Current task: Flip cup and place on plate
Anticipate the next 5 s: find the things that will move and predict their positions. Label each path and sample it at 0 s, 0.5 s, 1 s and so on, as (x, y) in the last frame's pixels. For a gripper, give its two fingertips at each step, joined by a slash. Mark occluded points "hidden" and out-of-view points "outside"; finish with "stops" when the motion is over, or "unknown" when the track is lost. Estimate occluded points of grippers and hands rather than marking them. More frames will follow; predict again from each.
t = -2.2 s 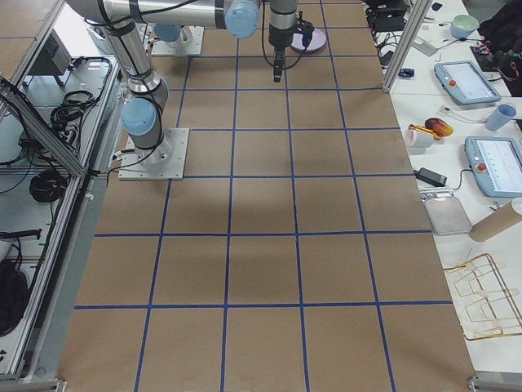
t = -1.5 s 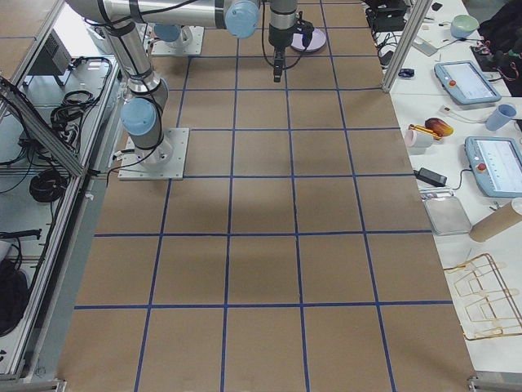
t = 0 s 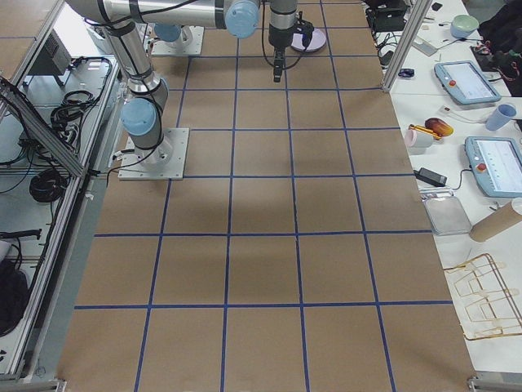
robot's left gripper: outside outside outside outside outside outside outside outside (240, 2)/outside (239, 5)/outside (240, 6)/(239, 2)

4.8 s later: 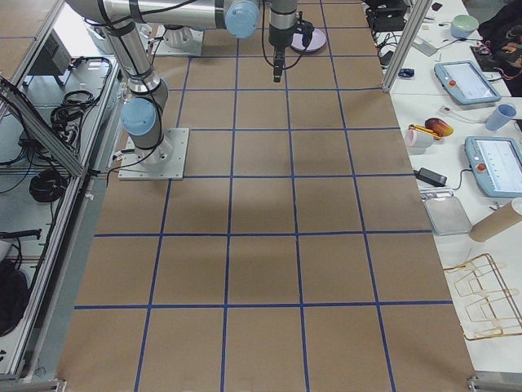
pale green cup: hidden hidden hidden hidden hidden hidden (305, 2) (309, 9) (312, 18) (311, 24) (309, 27)
robot's left gripper: (240, 6)/(239, 1) (240, 5)/(240, 3) outside outside outside outside outside (303, 10)/(303, 11) (303, 24)/(303, 25) (300, 29)/(300, 29) (298, 31)/(298, 31)

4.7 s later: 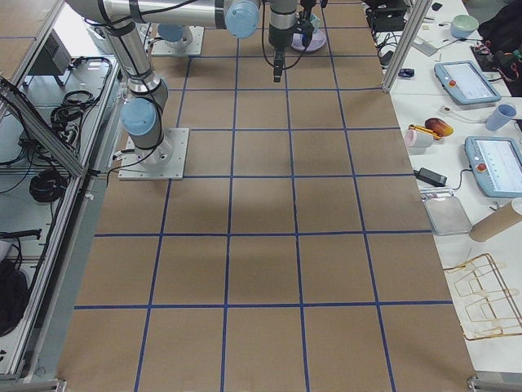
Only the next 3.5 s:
robot's left gripper: (299, 29)/(299, 30) (298, 31)/(297, 32) (300, 22)/(298, 30) (300, 7)/(299, 17) outside/(293, 2) outside outside outside

